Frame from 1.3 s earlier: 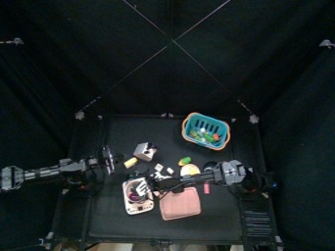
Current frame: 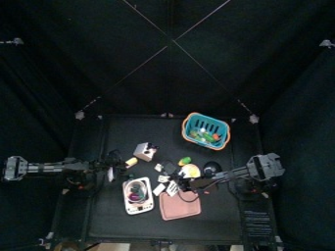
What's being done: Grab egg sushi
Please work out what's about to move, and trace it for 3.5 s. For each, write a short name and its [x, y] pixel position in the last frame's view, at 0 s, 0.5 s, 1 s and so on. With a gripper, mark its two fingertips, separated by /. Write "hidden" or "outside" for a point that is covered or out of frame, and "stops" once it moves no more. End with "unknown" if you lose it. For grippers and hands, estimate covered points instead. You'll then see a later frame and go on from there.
robot's right gripper: [163, 184]/[168, 178] [175, 176]/[178, 169] [179, 174]/[182, 166] stops

